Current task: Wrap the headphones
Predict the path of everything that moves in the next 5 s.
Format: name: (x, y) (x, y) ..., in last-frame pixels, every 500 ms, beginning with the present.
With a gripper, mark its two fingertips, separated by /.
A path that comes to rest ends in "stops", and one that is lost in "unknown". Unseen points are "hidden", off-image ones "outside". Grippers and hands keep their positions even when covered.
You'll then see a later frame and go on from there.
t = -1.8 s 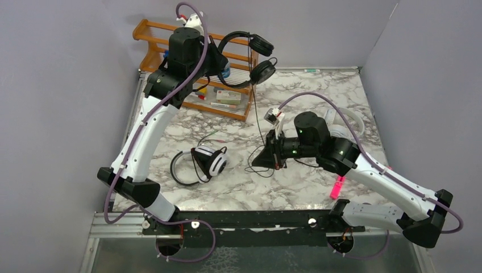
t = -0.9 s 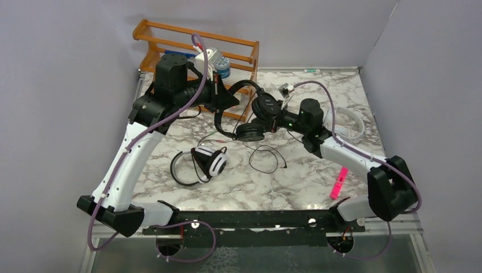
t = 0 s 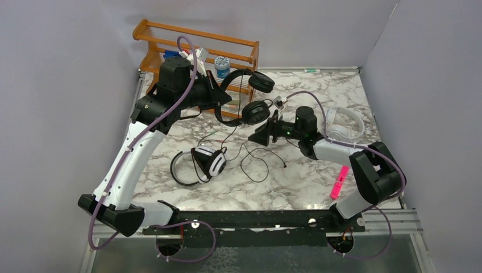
black headphones: (246, 97) (246, 96) (246, 95) (247, 97) (243, 111) (237, 136) (234, 132) (234, 119) (248, 90) (258, 68) (245, 66)
robot's left gripper: (231, 98)/(231, 98) (231, 96)/(231, 96) (231, 96)/(231, 96) (232, 96)/(232, 96) (228, 100)/(228, 100) (221, 119)/(221, 119) (214, 115)/(214, 115) (211, 111)/(211, 111) (223, 81)/(223, 81) (232, 66)/(232, 66) (222, 63)/(222, 63)
robot's right gripper: (249, 137)/(255, 130) (244, 157)/(247, 145) (231, 152)/(234, 140) (234, 146)/(234, 146) (264, 129)/(265, 129) (277, 90)/(277, 90) (273, 78)/(273, 78) (257, 90)/(257, 90) (241, 131)/(241, 131) (243, 134)/(244, 133) (230, 126)/(231, 125)

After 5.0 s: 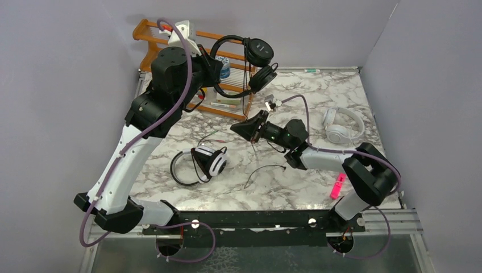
black headphones: (245, 66) (243, 66) (246, 92) (236, 140) (240, 131) (254, 116) (256, 93) (256, 70) (261, 66) (259, 101) (249, 139)
robot's left gripper: (222, 63)/(222, 63) (220, 63)/(220, 63) (228, 78)/(228, 78) (224, 119)/(224, 119) (225, 108)/(225, 108) (231, 98)/(231, 98) (232, 82)/(232, 82) (231, 63)/(231, 63) (237, 58)/(237, 58) (248, 77)/(248, 77) (235, 120)/(235, 120)
robot's right gripper: (231, 126)/(231, 125) (229, 132)/(230, 131) (260, 124)/(260, 124) (278, 103)/(278, 103) (278, 102)/(278, 102) (265, 104)/(265, 104) (246, 128)/(246, 128) (250, 139)/(250, 139) (245, 143)/(246, 143) (251, 139)/(251, 139) (280, 104)/(280, 104)

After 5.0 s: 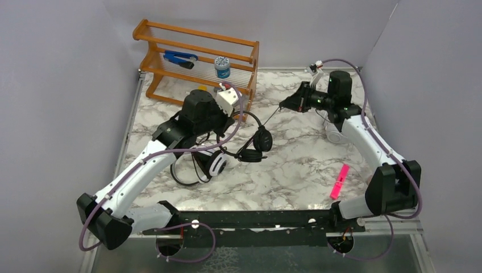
black headphones: (249, 140) (244, 141) (255, 118) (266, 104) (273, 95) (275, 95) (269, 130) (258, 159) (258, 169) stops
robot's left gripper: (235, 121)/(235, 121) (228, 122)/(228, 122) (234, 106)/(234, 106) (244, 96)/(244, 96) (250, 91)/(251, 91) (256, 93)/(256, 93) (257, 124)/(257, 124) (260, 140)/(260, 140) (256, 154)/(256, 154) (257, 152)/(258, 154) (255, 146)/(258, 156)
robot's right gripper: (280, 104)/(280, 104) (276, 115)/(276, 115) (262, 135)/(262, 135) (262, 133)/(262, 133) (268, 129)/(268, 128) (268, 128)/(268, 127) (262, 142)/(262, 141) (271, 171)/(271, 171) (275, 181)/(277, 182) (277, 163)/(289, 165) (304, 114)/(321, 119)

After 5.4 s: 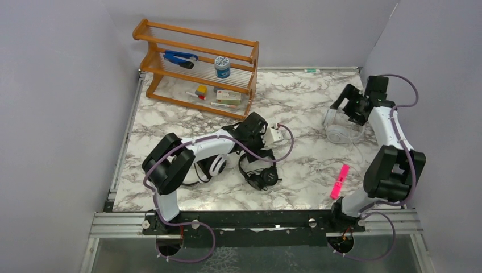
white headphones: (343, 126) (344, 127) (345, 127) (346, 128) (330, 120) (299, 116) (278, 128) (274, 139) (273, 141) (271, 140) (255, 110)
robot's left gripper: (253, 139)/(258, 157) (256, 117)/(266, 136) (251, 108)/(264, 127) (247, 107)/(263, 124) (243, 103)/(261, 119) (243, 89)/(267, 98) (240, 91)/(263, 96) (245, 105)/(265, 111) (250, 117)/(266, 123) (261, 121)/(266, 124) (249, 116)/(254, 118)
robot's right gripper: (332, 107)/(349, 119) (348, 119)/(362, 134) (345, 128)/(358, 141) (357, 132)/(368, 146) (346, 135)/(347, 136) (321, 102)/(322, 102) (284, 104)/(285, 103) (278, 114)/(278, 113) (277, 115)/(277, 114) (275, 116)/(275, 114) (282, 92)/(299, 79)

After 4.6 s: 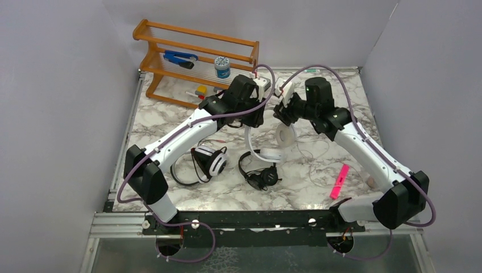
white headphones: (270, 138) (249, 99) (248, 67) (252, 57) (253, 57) (253, 57) (254, 58) (255, 61) (275, 104) (290, 161) (273, 171)
robot's left gripper: (258, 120)/(263, 122) (231, 95)/(236, 95) (225, 61)/(229, 59) (230, 54)/(234, 52) (232, 53)/(235, 51) (232, 52)/(235, 50) (234, 53)/(237, 51) (236, 53)/(238, 51) (254, 68)/(256, 69) (295, 135)/(296, 140) (258, 157)/(263, 161)
robot's right gripper: (274, 114)/(280, 104) (304, 89)/(325, 83) (303, 111)/(317, 109) (283, 132)/(290, 122) (279, 129)/(285, 117) (285, 121)/(294, 110) (279, 126)/(285, 117) (278, 121)/(281, 116) (279, 113)/(279, 113) (276, 103)/(276, 103) (296, 85)/(296, 85)

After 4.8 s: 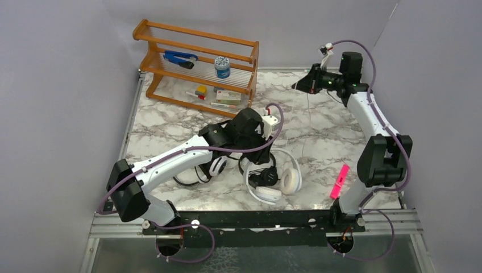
white headphones: (274, 178) (272, 156) (273, 118) (276, 69) (284, 53) (292, 52) (295, 57) (293, 69) (280, 102) (267, 134) (263, 135)
robot's left gripper: (266, 157)/(270, 161) (256, 144)/(261, 147) (255, 107)/(261, 107) (249, 61)/(255, 59) (261, 53)/(266, 50) (273, 51)/(276, 48) (274, 55)/(276, 52) (276, 65)/(278, 64) (247, 107)/(251, 109) (244, 120)/(248, 123) (246, 121)/(250, 124)
robot's right gripper: (291, 86)/(292, 86) (305, 66)/(305, 66) (307, 73)/(307, 73) (305, 94)/(305, 94) (285, 120)/(285, 120) (275, 131)/(275, 130) (270, 128)/(270, 127) (274, 126)/(275, 126) (303, 85)/(303, 85) (313, 69)/(314, 69) (316, 67)/(316, 67)

